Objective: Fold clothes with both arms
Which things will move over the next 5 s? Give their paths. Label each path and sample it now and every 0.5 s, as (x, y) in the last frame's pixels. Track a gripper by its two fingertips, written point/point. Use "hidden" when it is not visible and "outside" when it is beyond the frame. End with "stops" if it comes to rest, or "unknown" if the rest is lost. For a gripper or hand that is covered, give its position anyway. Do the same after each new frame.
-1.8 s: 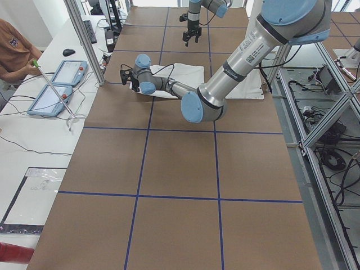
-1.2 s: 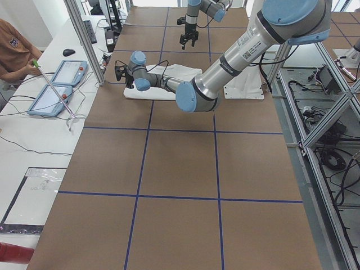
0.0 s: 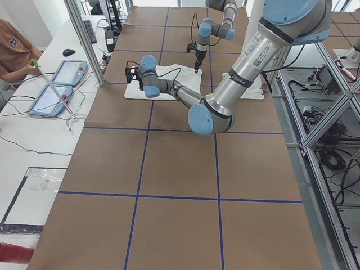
robot's right gripper: (196, 73)/(199, 66) (196, 74)/(199, 67) (195, 71)/(198, 64) (197, 66)/(200, 59) (194, 67)/(200, 63) (192, 70)/(200, 67) (192, 72)/(200, 69) (194, 73)/(200, 70) (195, 73)/(200, 70) (196, 72)/(199, 71) (197, 71)/(198, 71)

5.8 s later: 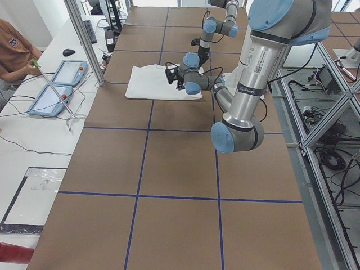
white shirt: (164, 82) (164, 82) (164, 82) (164, 82) (165, 82) (171, 82) (176, 82) (176, 82) (174, 82) (173, 82) (171, 81)
robot's left gripper: (177, 89)/(174, 81) (196, 96)/(193, 89) (199, 99)/(196, 92) (200, 99)/(197, 93) (200, 98)/(200, 97) (203, 93)/(203, 92) (214, 84)/(214, 84) (218, 81)/(218, 80) (209, 72)/(209, 71) (182, 73)/(182, 72) (165, 81)/(165, 80)
robot's right gripper: (198, 69)/(199, 69) (198, 69)/(199, 69) (198, 69)/(199, 69) (198, 69)/(199, 69) (198, 69)/(199, 69) (199, 67)/(200, 67) (207, 61)/(208, 60) (214, 58)/(214, 58) (202, 51)/(202, 51) (181, 51)/(182, 51) (167, 57)/(168, 57)

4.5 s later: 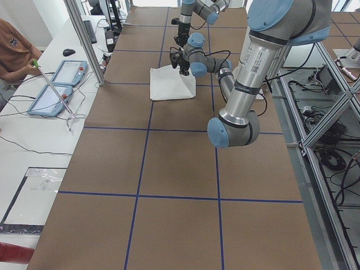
robot's left gripper: (181, 73)/(181, 73) (165, 81)/(165, 81) (158, 83)/(158, 82) (149, 94)/(148, 88) (140, 96)/(140, 90) (134, 108)/(136, 102) (124, 131)/(128, 125) (117, 163)/(122, 156) (129, 163)/(134, 154) (129, 162)/(138, 148) (130, 163)/(140, 146)
robot's right gripper: (181, 51)/(182, 51) (167, 57)/(168, 57) (158, 61)/(159, 61) (145, 60)/(151, 58) (140, 51)/(149, 48) (147, 35)/(152, 32) (155, 16)/(157, 12) (162, 4)/outside (164, 4)/outside stops

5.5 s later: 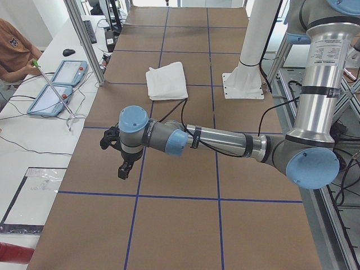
robot's left gripper: (126, 176)/(137, 158) (126, 181)/(137, 164) (132, 186)/(142, 167) (131, 184)/(142, 166) (129, 180)/(140, 162) (130, 177)/(141, 159) (131, 176)/(142, 158) (130, 175)/(141, 158) stops

